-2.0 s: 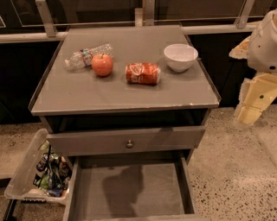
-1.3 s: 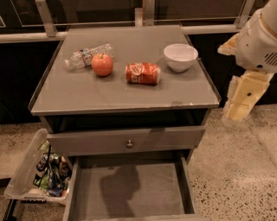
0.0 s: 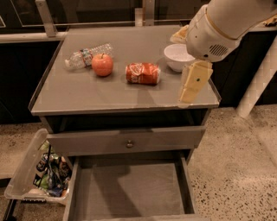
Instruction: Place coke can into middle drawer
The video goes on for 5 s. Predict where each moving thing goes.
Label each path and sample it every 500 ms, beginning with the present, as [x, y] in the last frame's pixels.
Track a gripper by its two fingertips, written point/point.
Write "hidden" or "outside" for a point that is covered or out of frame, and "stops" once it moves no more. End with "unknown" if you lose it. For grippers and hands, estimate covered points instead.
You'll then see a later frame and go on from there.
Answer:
red coke can: [143, 73] [143, 73] [143, 73] [143, 73] [143, 73] [143, 73] [143, 73] [140, 76] [138, 76] [147, 80] [159, 90]
robot gripper: [183, 105]/[171, 40] [175, 101]/[163, 39] [159, 92]/[152, 38] [152, 91]/[148, 44] [148, 92]/[145, 50] [146, 93]/[145, 56] [144, 93]/[143, 63] [143, 88]/[143, 66] [142, 86]/[142, 66] [151, 91]/[149, 69] [164, 102]/[161, 79]

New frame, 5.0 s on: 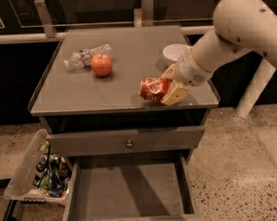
red coke can: [159, 90] [170, 109] [173, 130] [167, 139] [161, 151] [155, 166] [152, 174] [150, 173] [146, 171] [144, 172] [142, 174]
robot gripper: [164, 102]/[161, 79] [175, 122]/[171, 97] [176, 145]/[173, 120] [170, 153]/[167, 129] [163, 165]/[162, 143] [157, 180]/[158, 158] [153, 186]/[155, 166] [151, 186]/[153, 166] [147, 183]/[150, 165] [144, 183]/[148, 165] [143, 185]/[146, 167]

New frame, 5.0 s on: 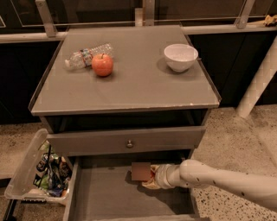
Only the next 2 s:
robot gripper: [143, 185]/[146, 167] [141, 185]/[144, 168] [141, 185]/[144, 168] [141, 186]/[144, 168] [139, 190]/[145, 167]

